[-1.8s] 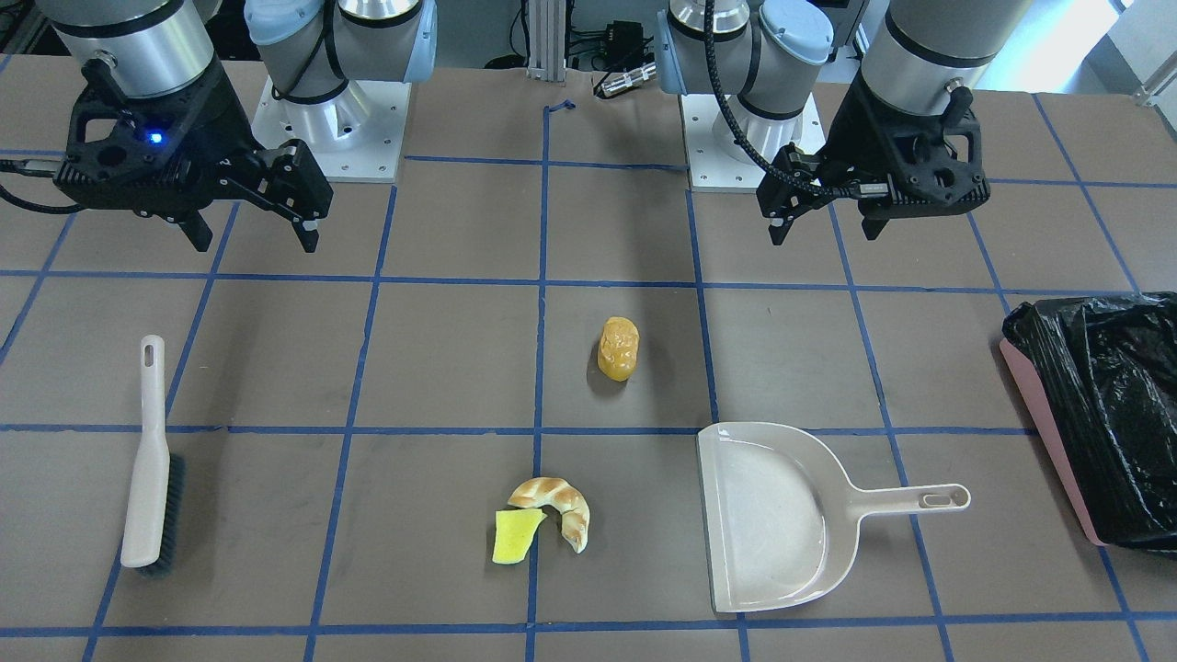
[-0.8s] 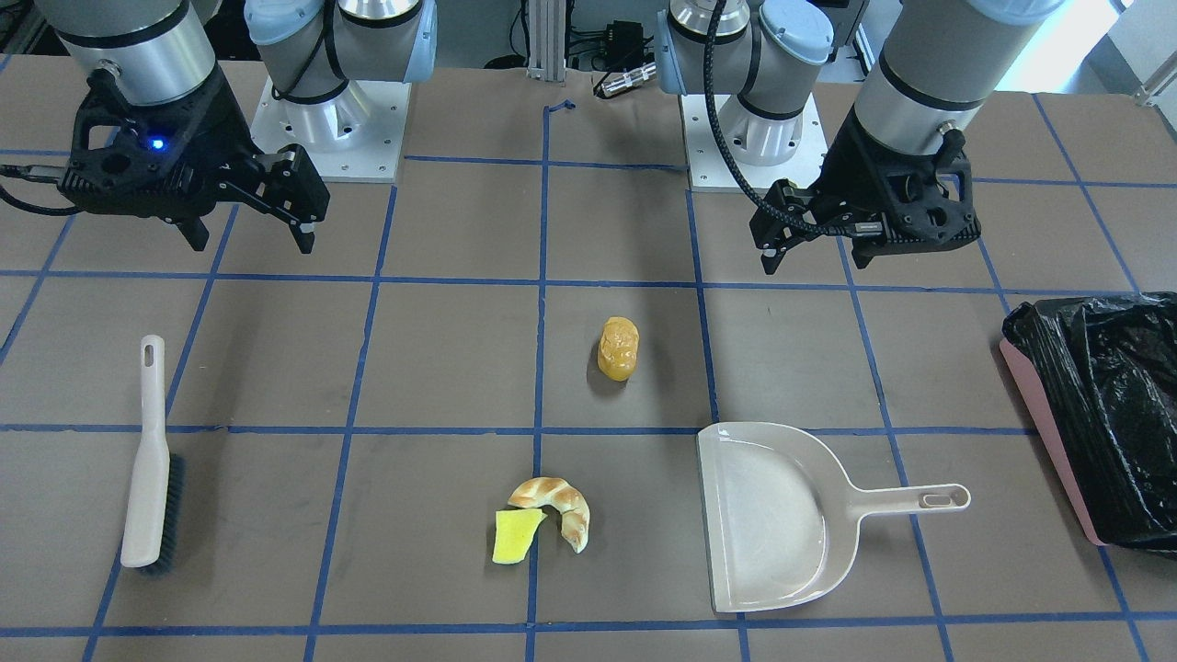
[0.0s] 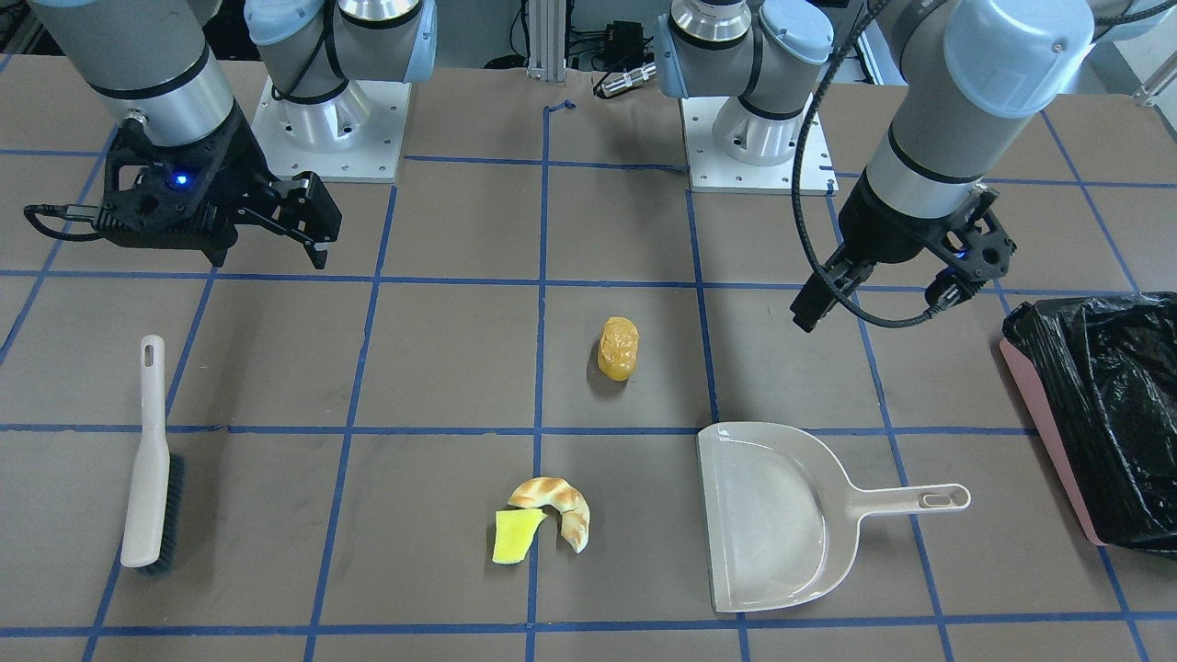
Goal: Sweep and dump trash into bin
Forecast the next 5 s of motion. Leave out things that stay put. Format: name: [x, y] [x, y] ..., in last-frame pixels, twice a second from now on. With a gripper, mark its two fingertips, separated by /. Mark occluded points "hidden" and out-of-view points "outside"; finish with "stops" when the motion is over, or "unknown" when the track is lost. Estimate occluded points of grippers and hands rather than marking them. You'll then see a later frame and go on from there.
beige dustpan: [794, 513] [794, 513] [794, 513] [794, 513] [794, 513] [794, 513] [794, 513] [794, 513] [792, 519] [786, 531] [761, 536]
robot's left gripper: [852, 280]/[803, 327] [847, 321]/[841, 388] [878, 354]/[882, 429] [930, 413]/[936, 490] [935, 443]/[941, 516] [929, 459]/[945, 532] [922, 473]/[940, 538] [924, 473]/[940, 535] [930, 487]/[937, 513] [929, 491]/[939, 518] [897, 496]/[907, 524]
robot's right gripper: [320, 263]/[228, 260] [321, 264]/[229, 261] [296, 279]/[205, 279] [252, 302]/[171, 306] [230, 320]/[158, 326] [200, 335]/[124, 343] [187, 361]/[109, 371] [192, 371]/[113, 383] [187, 364]/[120, 373] [184, 369]/[129, 376] [176, 373]/[139, 377]

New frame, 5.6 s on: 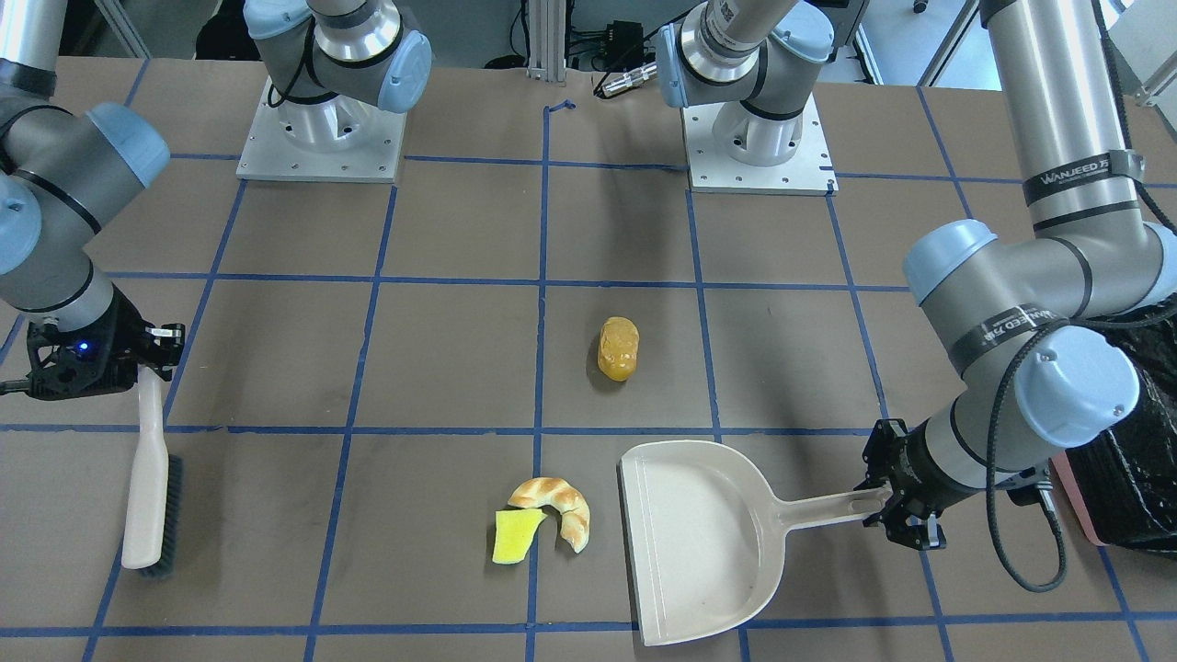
white hand brush: [151, 463] [169, 486] [239, 492] [341, 487] [442, 483] [512, 478] [560, 468] [530, 430] [500, 391] [475, 355] [497, 341]
beige dustpan: [715, 535] [688, 526] [668, 519] [654, 515] [641, 510] [632, 507] [628, 501] [646, 486] [663, 471] [681, 455] [701, 424]
croissant: [555, 508] [555, 508] [549, 506] [539, 502] [529, 499] [580, 497] [635, 494] [652, 480] [669, 467] [686, 451] [707, 422]
yellow-green sponge piece: [517, 535] [517, 535] [515, 535] [512, 535] [508, 535] [558, 530] [611, 522] [628, 507] [645, 493] [662, 477] [684, 445]
robot's left gripper: [859, 494]/[867, 522] [830, 487]/[837, 515] [802, 482]/[807, 509] [785, 479]/[790, 506] [778, 476]/[783, 504] [771, 475]/[776, 502] [761, 480]/[763, 507] [754, 492]/[757, 520] [783, 483]/[788, 512] [835, 433]/[840, 461] [869, 383]/[872, 409]
robot's right gripper: [167, 375]/[145, 377] [167, 390]/[144, 394] [263, 401]/[240, 402] [394, 405]/[374, 403] [477, 382]/[458, 380] [550, 364]/[531, 363] [564, 367]/[545, 367] [519, 337]/[498, 337] [494, 285]/[472, 284] [497, 248]/[477, 246] [538, 225]/[519, 223]

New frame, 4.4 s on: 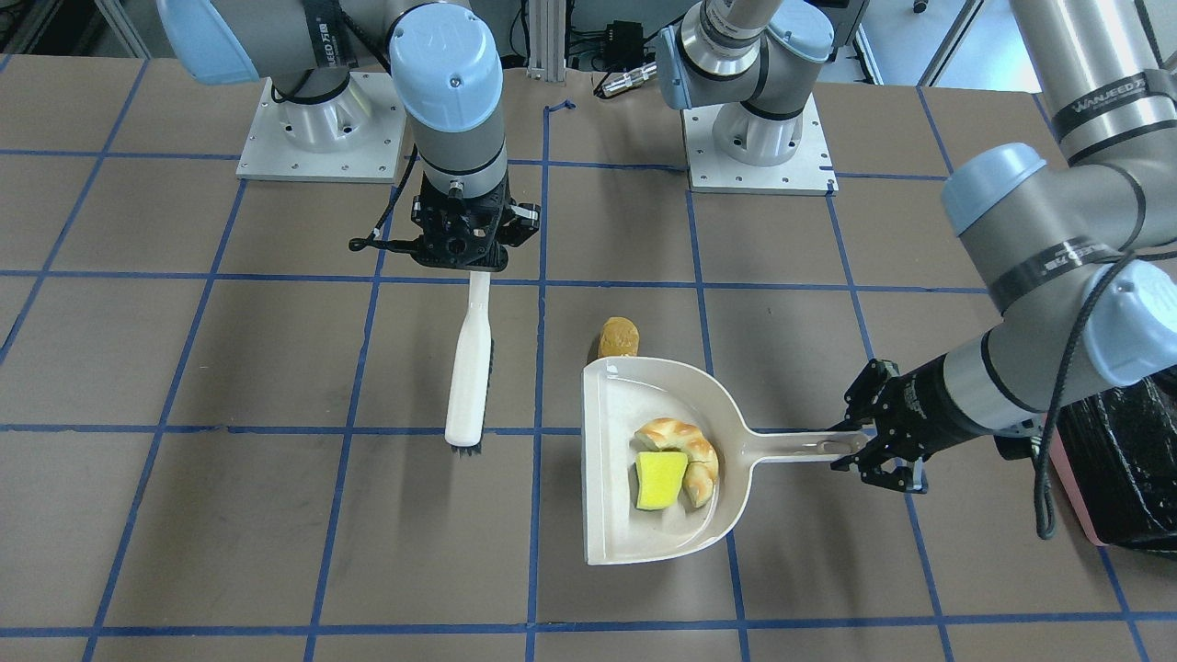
white hand brush: [473, 357] [494, 343] [516, 329] [538, 315] [562, 314] [587, 313] [616, 309] [606, 294] [550, 302] [471, 341] [392, 380]
beige dustpan: [679, 458] [698, 427] [718, 397] [738, 366] [724, 354] [704, 348] [678, 356] [661, 367] [652, 367] [646, 354] [640, 340]
yellow-brown potato: [618, 348] [618, 348] [618, 348] [618, 348] [618, 348] [624, 348] [646, 350] [636, 354] [615, 347] [607, 327] [598, 307]
croissant: [684, 454] [705, 425] [725, 395] [746, 366] [732, 354] [715, 347] [694, 350] [678, 359] [668, 359] [660, 346] [653, 333]
yellow-green sponge piece: [660, 480] [682, 448] [704, 416] [725, 384] [711, 372] [695, 367] [682, 377] [661, 389] [643, 387] [634, 371] [625, 355]
robot's left gripper: [828, 438]/[833, 466] [868, 389]/[871, 415] [877, 347]/[880, 371] [866, 341]/[871, 362] [857, 328]/[863, 349] [824, 317]/[828, 338] [801, 328]/[806, 348] [783, 346]/[787, 367] [780, 347]/[784, 369] [761, 333]/[763, 355] [781, 337]/[784, 361]
robot's right gripper: [495, 250]/[475, 249] [535, 226]/[516, 223] [549, 230]/[532, 229] [554, 230]/[537, 229] [569, 230]/[552, 228] [604, 237]/[587, 235] [640, 229]/[623, 228] [630, 203]/[613, 201] [572, 204]/[553, 202] [506, 232]/[486, 230] [415, 273]/[393, 272]

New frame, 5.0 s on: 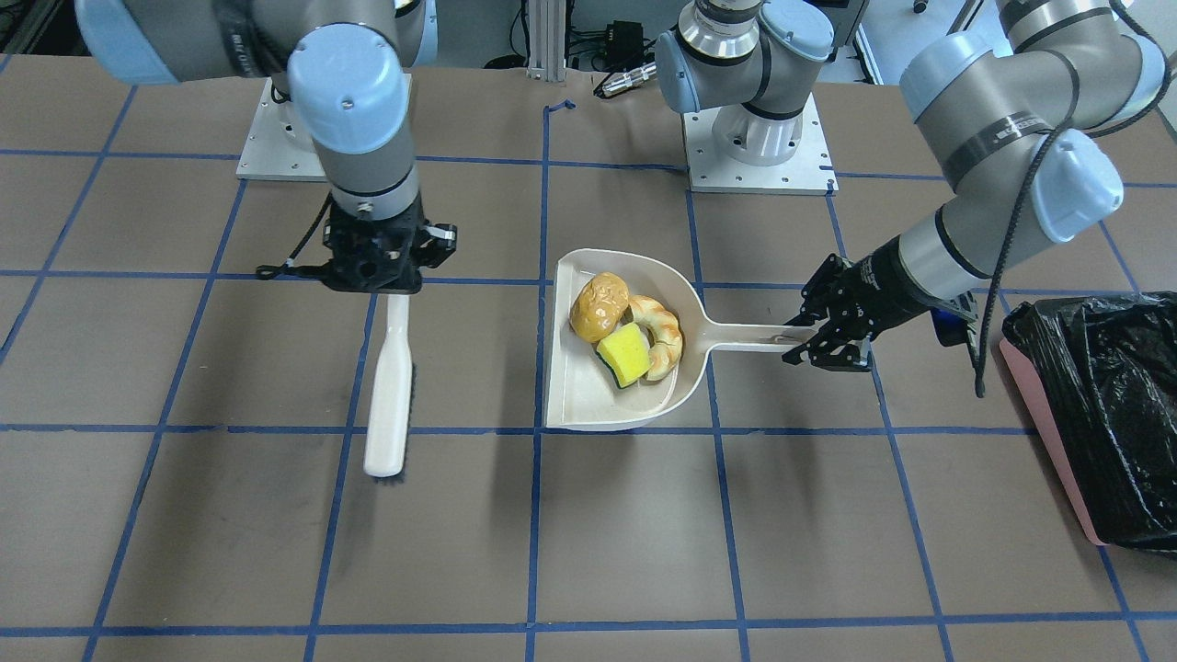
white hand brush: [392, 381] [295, 426] [199, 472] [149, 491] [144, 485] [132, 484] [118, 484] [121, 484] [135, 484] [147, 484] [144, 486]
beige dustpan: [640, 340] [752, 354] [863, 368] [972, 384] [1076, 403] [1122, 392] [1155, 375] [1168, 359] [1169, 344] [1170, 331] hidden
yellow-brown potato: [598, 307] [705, 318] [812, 329] [919, 345] [1025, 366] [1091, 365] [1149, 359] hidden hidden hidden hidden
croissant: [653, 333] [761, 345] [869, 356] [975, 370] [1079, 385] hidden hidden hidden hidden hidden hidden
yellow-green sponge piece: [625, 355] [738, 370] [850, 384] [962, 401] [1072, 420] hidden hidden hidden hidden hidden hidden
robot's left gripper: [782, 337]/[785, 361] [866, 358]/[871, 384] [1003, 358]/[1015, 385] [1114, 361]/[1131, 388] outside outside outside outside outside outside outside
robot's right gripper: [414, 274]/[392, 273] [295, 331]/[272, 331] [203, 373]/[180, 372] [176, 389]/[154, 389] [175, 382]/[154, 382] [178, 379]/[157, 379] [157, 379]/[135, 378] [154, 380]/[132, 380] [177, 383]/[156, 384] stops

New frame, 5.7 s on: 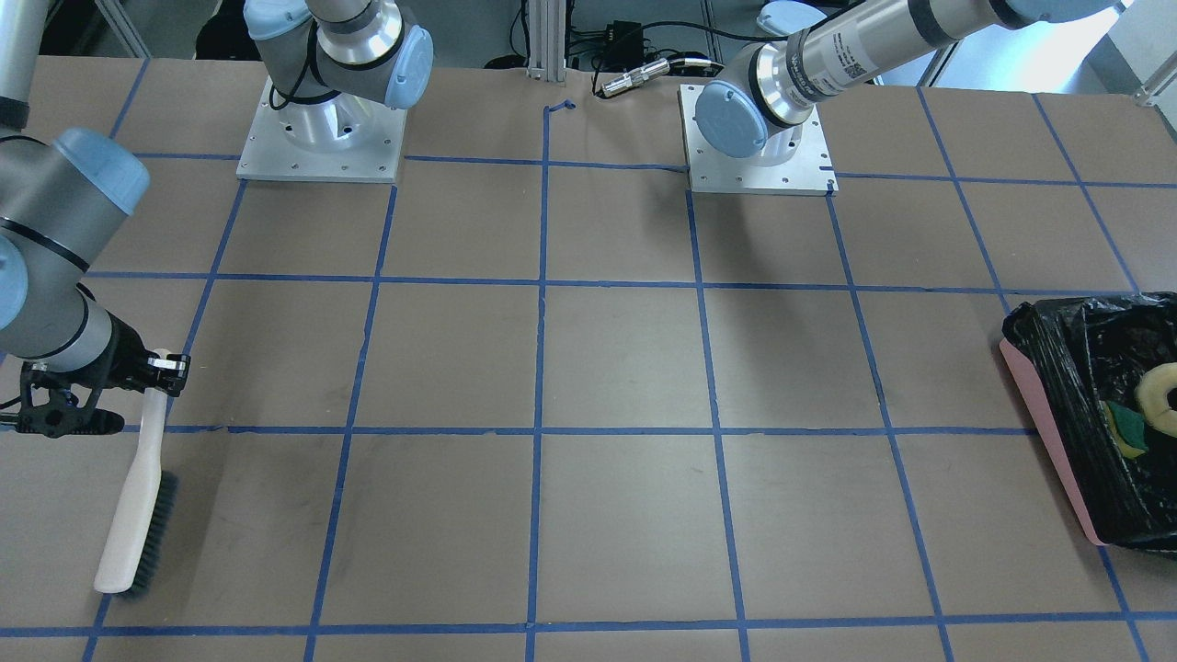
beige dustpan: hidden [1168, 333] [1151, 355] [1123, 391] [1027, 443] [939, 484] [863, 517] [833, 518] [802, 520] [783, 516] [784, 508]
robot's left gripper: outside outside outside outside outside [1100, 483]/[1108, 513] [1015, 516]/[1020, 546] [976, 517]/[983, 547] [937, 515]/[944, 544] [922, 487]/[928, 514] [921, 492]/[927, 519]
robot's right gripper: [177, 389]/[156, 388] [180, 389]/[156, 389] [190, 388]/[141, 387] [188, 389]/[125, 386] [169, 381]/[89, 377] [138, 357]/[47, 355] [170, 322]/[72, 324] [232, 307]/[134, 310] [326, 302]/[234, 305] stops

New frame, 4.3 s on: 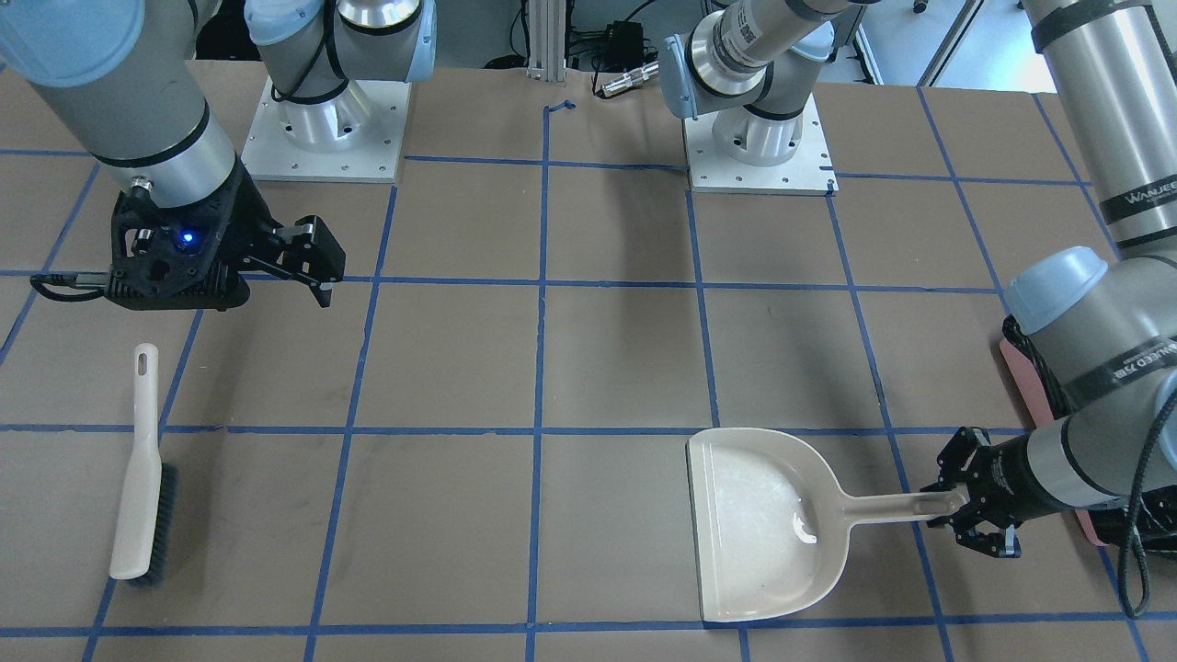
robot's left gripper: [924, 497]/[931, 525] [922, 486]/[928, 514] [922, 494]/[928, 523] [935, 475]/[949, 538] [976, 470]/[999, 548] [1010, 474]/[1023, 552] [1011, 444]/[983, 502] [959, 392]/[891, 429] [887, 363]/[798, 378] [825, 248]/[736, 253] [800, 196]/[711, 189]
robot's right gripper: [325, 300]/[232, 303] [324, 298]/[230, 302] [320, 300]/[226, 305] [314, 301]/[220, 305] [312, 301]/[219, 304] [314, 303]/[222, 302] [315, 301]/[223, 295] [320, 272]/[228, 264] stops

